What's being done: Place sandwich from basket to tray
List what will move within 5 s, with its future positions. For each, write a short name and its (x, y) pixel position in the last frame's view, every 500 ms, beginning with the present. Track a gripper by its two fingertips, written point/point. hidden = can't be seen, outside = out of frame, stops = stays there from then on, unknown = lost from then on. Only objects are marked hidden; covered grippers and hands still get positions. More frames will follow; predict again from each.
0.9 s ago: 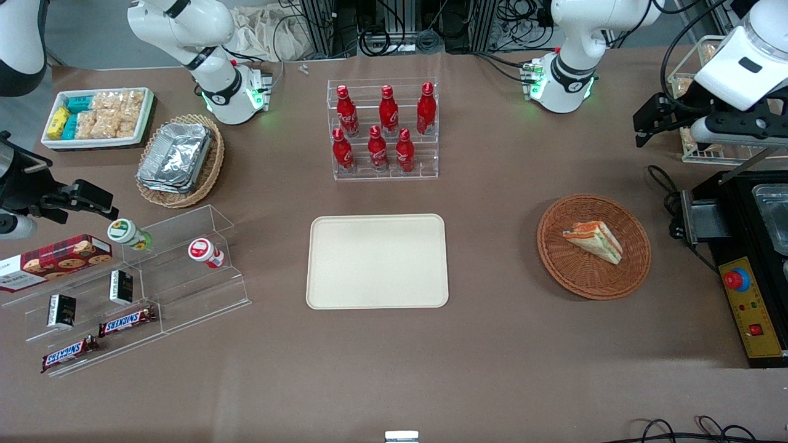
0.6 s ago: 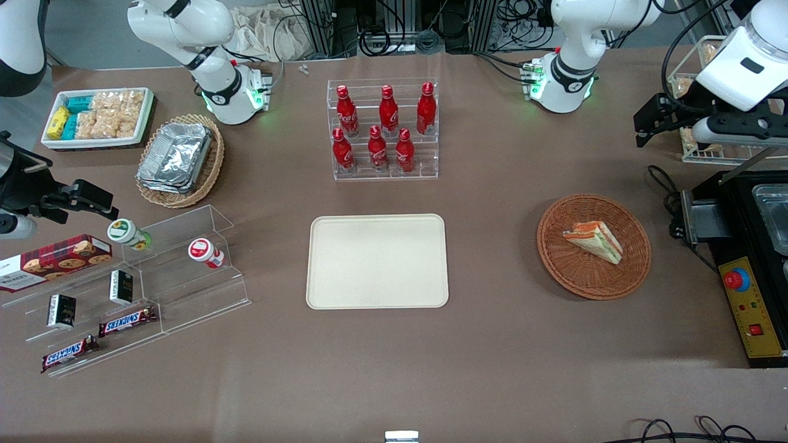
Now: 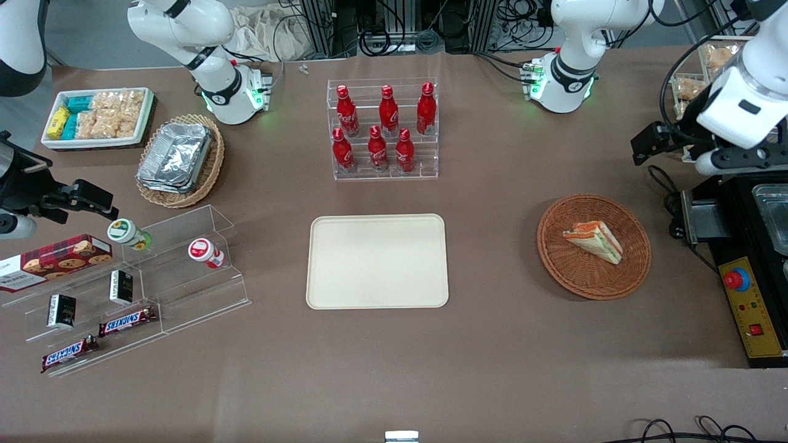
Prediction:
triangular sandwich: (595, 240) (595, 240) (595, 240) (595, 240) (595, 240) (597, 241) (587, 223) (540, 215) (480, 220) (453, 238) (428, 255)
gripper: (636, 162)/(687, 157) (638, 204)/(678, 188) (616, 240)/(642, 213) (596, 253)/(617, 226) (592, 246)/(613, 220) (595, 245)/(604, 232) (605, 222)/(611, 215) (542, 203)/(548, 200) (468, 203)/(475, 202) (427, 226)/(433, 227) (427, 245)/(432, 246)

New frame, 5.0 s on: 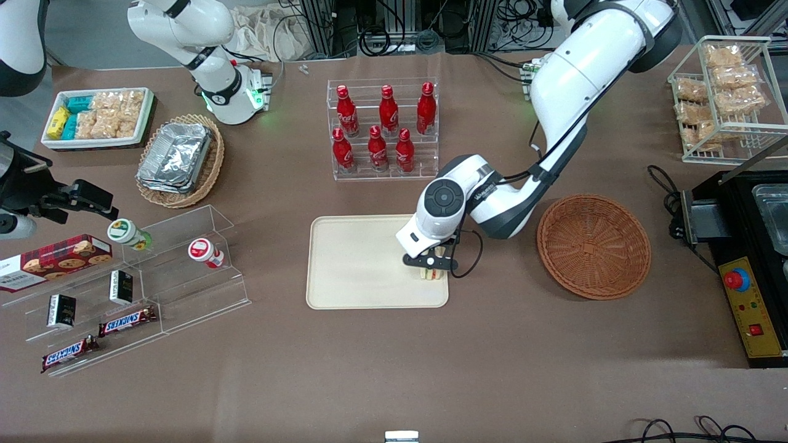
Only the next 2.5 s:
gripper: (427, 244)/(432, 245) (416, 246)/(438, 249) (410, 248)/(446, 252) (456, 223)/(500, 222) (529, 217)/(576, 218) (618, 192)/(669, 193)

